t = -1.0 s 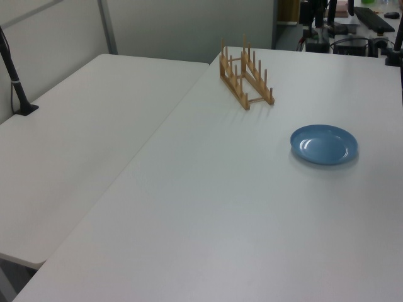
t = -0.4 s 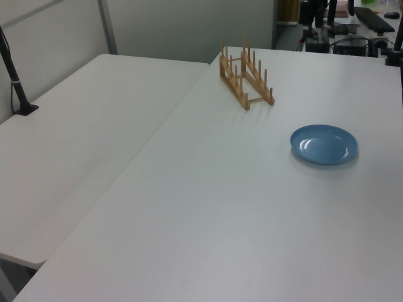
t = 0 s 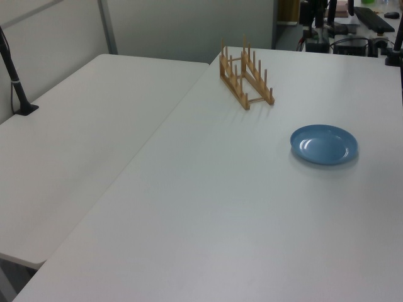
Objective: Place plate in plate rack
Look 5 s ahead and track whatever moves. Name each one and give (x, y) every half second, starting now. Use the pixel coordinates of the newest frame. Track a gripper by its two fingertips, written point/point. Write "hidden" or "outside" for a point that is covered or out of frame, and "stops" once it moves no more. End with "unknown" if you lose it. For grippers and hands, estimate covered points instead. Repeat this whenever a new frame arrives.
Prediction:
blue plate: (324, 145) (324, 145) (324, 145) (324, 145) (318, 143) (297, 121) (276, 71) (256, 34) (248, 32) (247, 28) (246, 32)
gripper: (319, 27)/(307, 38) (312, 52)/(303, 65) (315, 99)/(312, 113) (317, 124)/(317, 130) (314, 128)/(314, 131) (299, 104)/(299, 105) (286, 49)/(285, 50) (272, 14)/(271, 15) (264, 16)/(264, 16) (264, 13)/(263, 13) (263, 15)/(262, 16)

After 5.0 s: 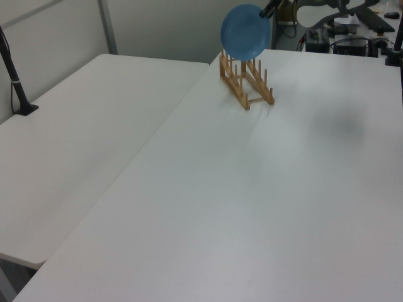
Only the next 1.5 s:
blue plate: (246, 32) (251, 48) (250, 53) (249, 54)
gripper: (263, 15)/(262, 16) (263, 22)/(261, 26) (265, 16)/(256, 33) (254, 16)/(242, 30)

